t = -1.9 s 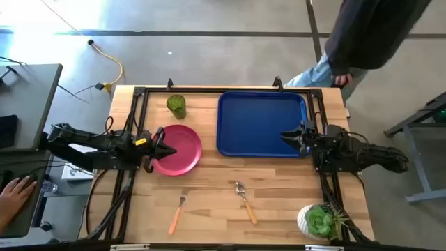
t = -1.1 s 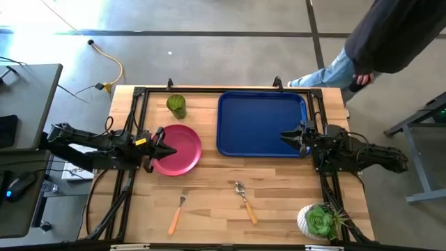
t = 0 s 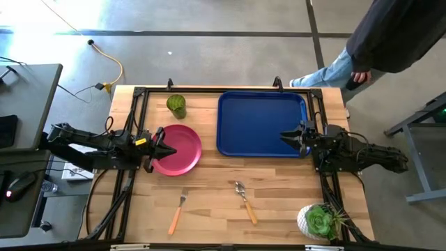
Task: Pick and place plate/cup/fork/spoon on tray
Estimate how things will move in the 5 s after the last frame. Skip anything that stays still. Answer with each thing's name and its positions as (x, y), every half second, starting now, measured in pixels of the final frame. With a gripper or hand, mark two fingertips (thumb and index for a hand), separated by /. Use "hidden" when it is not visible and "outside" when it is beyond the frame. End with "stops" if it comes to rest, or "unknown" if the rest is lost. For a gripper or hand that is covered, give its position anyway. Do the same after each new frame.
hand on the right: (352, 76)/(355, 82) (352, 76)/(355, 82) (351, 77)/(355, 82) (351, 77)/(355, 82) (348, 76)/(352, 82) (331, 75)/(334, 80) (326, 64)/(330, 69) (331, 47)/(335, 51) (340, 29)/(345, 33) outside outside
robot's left gripper: (177, 152)/(177, 153) (177, 152)/(177, 153) (177, 150)/(177, 150) (177, 150)/(177, 150) (177, 147)/(177, 147) (176, 134)/(176, 139) (174, 118)/(175, 124) (177, 105)/(180, 111) (177, 103)/(180, 108) (179, 106)/(181, 111) (178, 108)/(181, 112)
robot's right gripper: (281, 138)/(281, 134) (281, 138)/(281, 134) (281, 138)/(281, 134) (281, 138)/(281, 134) (281, 138)/(281, 134) (282, 133)/(282, 130) (287, 123)/(287, 121) stops

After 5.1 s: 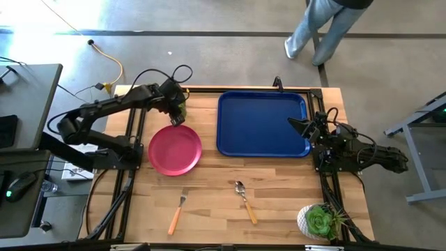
green textured cup: (177, 106) hidden hidden hidden hidden (213, 72) (221, 66) (227, 78) (227, 95) (228, 101) (228, 102)
robot's left gripper: (178, 108)/(181, 112) (177, 107)/(179, 110) (177, 111)/(178, 111) (178, 110)/(178, 110) (193, 99)/(193, 99) (213, 80)/(213, 80) (218, 70)/(218, 70) (226, 90)/(226, 90) (227, 104)/(227, 104) (226, 109)/(226, 109) (225, 110)/(225, 111)
robot's right gripper: (290, 120)/(288, 119) (289, 122)/(288, 120) (289, 122)/(288, 120) (289, 122)/(288, 120) (289, 121)/(288, 120) (291, 116)/(290, 115) (296, 108)/(295, 108) stops

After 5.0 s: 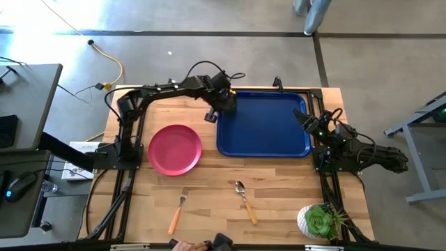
robot's left gripper: (225, 110)/(225, 111) (226, 112)/(226, 112) (225, 110)/(225, 111) (226, 111)/(226, 112) (228, 109)/(227, 111) (230, 106)/(228, 109) (232, 101)/(231, 105) (232, 89)/(231, 93) (213, 82)/(213, 86) (204, 85)/(204, 89) (199, 91)/(200, 95)
robot's right gripper: (294, 110)/(293, 110) (293, 111)/(292, 111) (292, 113)/(291, 112) (292, 113)/(291, 112) (291, 114)/(291, 113) (291, 114)/(290, 114) (291, 114)/(290, 114) (291, 115)/(290, 114) (300, 111)/(299, 109) (290, 114)/(290, 112) (270, 133)/(271, 131)

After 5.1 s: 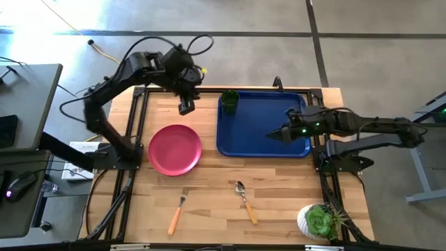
robot's left gripper: (198, 94)/(199, 98) (187, 106)/(188, 109) (176, 106)/(176, 110) stops
robot's right gripper: (266, 136)/(268, 134) (256, 152)/(258, 151) (246, 166)/(250, 165) (246, 185)/(251, 183) (246, 199)/(251, 196) (244, 202)/(249, 200) (243, 202)/(248, 200) (246, 201)/(250, 199) (249, 200)/(250, 199) (248, 197)/(249, 196) (247, 195)/(247, 194)

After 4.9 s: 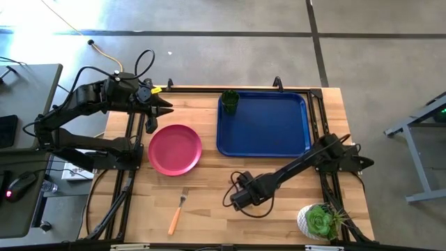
spoon with orange handle: hidden (252, 178) hidden (291, 132) (298, 130) (294, 122) stops
robot's right gripper: (247, 196)/(248, 196) (247, 178)/(247, 177) (264, 143)/(264, 143) (286, 131)/(287, 131) (297, 129)/(297, 129) (293, 120)/(293, 120) (291, 124)/(292, 124) (290, 125)/(291, 125) (292, 124)/(292, 124) stops

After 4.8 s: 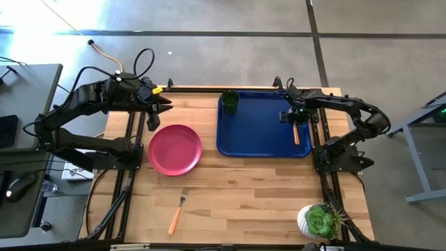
pink plate: (175, 150) (175, 150) (175, 150) (175, 150) (175, 150) (175, 150) (175, 150) (175, 150) (175, 150) (179, 149) (187, 146)
robot's left gripper: (172, 103)/(173, 106) (171, 101)/(172, 105) (171, 98)/(173, 104) (169, 94)/(174, 102) (172, 101)/(177, 108) (170, 114)/(174, 121) (169, 120)/(172, 126) (168, 121)/(171, 128) (170, 124)/(171, 130) (171, 128)/(171, 128) (174, 126)/(174, 126)
robot's right gripper: (290, 124)/(295, 125) (290, 124)/(295, 124) (289, 116)/(294, 117) (284, 103)/(288, 104) (282, 97)/(285, 97) stops

